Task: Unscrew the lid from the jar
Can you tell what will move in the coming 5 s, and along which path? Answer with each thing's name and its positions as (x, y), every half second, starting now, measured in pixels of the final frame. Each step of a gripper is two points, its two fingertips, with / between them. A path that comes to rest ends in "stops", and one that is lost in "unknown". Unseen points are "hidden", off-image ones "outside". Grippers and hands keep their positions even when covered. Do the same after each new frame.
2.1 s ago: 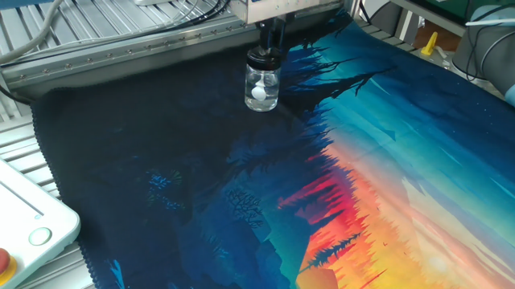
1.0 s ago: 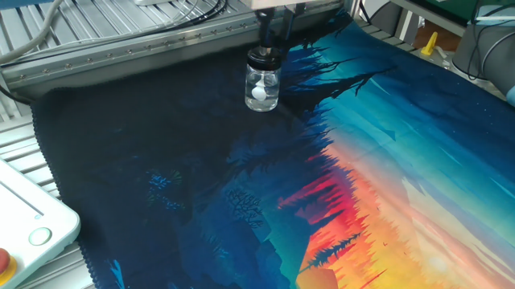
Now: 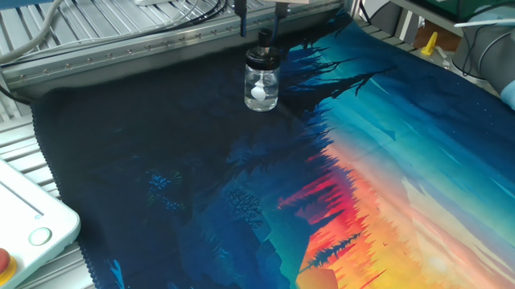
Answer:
gripper: (269, 38)/(244, 36) (270, 40)/(246, 38) (277, 42)/(253, 41) (275, 42)/(251, 40) (275, 44)/(251, 42) (276, 45)/(252, 43) (270, 44)/(259, 43) (272, 45)/(260, 44) (269, 45)/(264, 44) stops

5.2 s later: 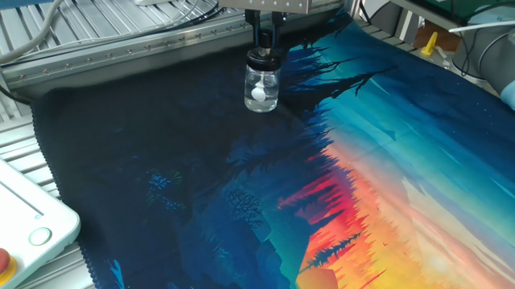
black lid with knob and white spoon: (264, 58) (264, 55) (268, 55) (268, 57) (269, 58) (272, 59) (274, 59) (277, 60) (278, 60) (276, 58) (275, 53)
clear glass jar: (262, 85) (262, 84) (266, 83) (266, 85) (267, 85) (270, 86) stops
gripper: (268, 44)/(264, 44) (269, 41)/(266, 41) (272, 43)/(268, 43) (271, 44)/(267, 44) (273, 44)/(269, 44) (277, 44)/(273, 44) (280, 46)/(276, 47) (283, 46)/(280, 47) (283, 47)/(280, 48) (280, 45)/(276, 46) (280, 41)/(276, 42)

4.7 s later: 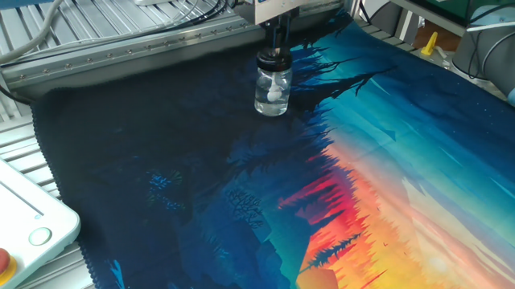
black lid with knob and white spoon: (274, 58) (276, 50) (279, 43) (279, 38) (277, 39) (275, 41) (273, 43) (271, 45) stops
gripper: (279, 45)/(276, 46) (280, 38)/(277, 39) (284, 28)/(281, 29) (284, 23)/(281, 24) (281, 25)/(277, 26) (278, 26)/(275, 27) (277, 28)/(274, 29) (275, 32)/(272, 32) stops

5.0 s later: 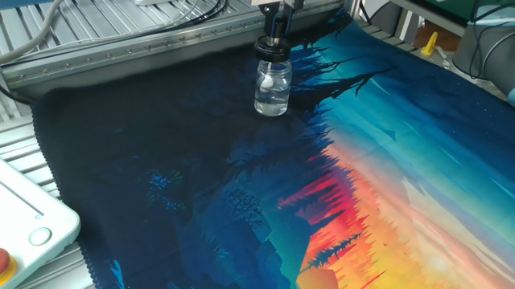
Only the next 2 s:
black lid with knob and white spoon: (273, 47) (272, 49) (273, 53) (273, 56) (274, 59)
gripper: (277, 34)/(273, 35) (277, 36)/(273, 37) (278, 40)/(275, 41) (279, 44)/(276, 45) (280, 45)/(276, 46)

